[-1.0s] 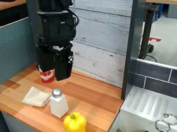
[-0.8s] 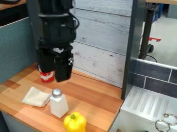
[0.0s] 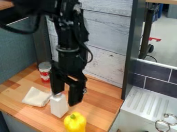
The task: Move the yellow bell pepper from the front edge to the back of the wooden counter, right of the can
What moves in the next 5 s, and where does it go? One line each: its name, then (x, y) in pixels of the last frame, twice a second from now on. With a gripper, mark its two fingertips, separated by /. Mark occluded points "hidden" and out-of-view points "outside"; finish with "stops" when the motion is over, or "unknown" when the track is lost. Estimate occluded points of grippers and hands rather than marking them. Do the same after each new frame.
yellow bell pepper: (75, 125) (75, 125) (75, 125) (76, 126) (81, 121) (89, 103) (90, 81) (86, 80) (85, 81) (86, 83) (87, 86)
black robot gripper: (58, 93)/(74, 104) (60, 106)/(76, 118) (62, 114)/(79, 125) (67, 117)/(77, 124) (74, 112)/(80, 115) (82, 92)/(87, 94) (83, 71)/(88, 73) (80, 71)/(85, 73) (80, 73)/(85, 75) (80, 75)/(87, 77) (81, 77)/(89, 80)

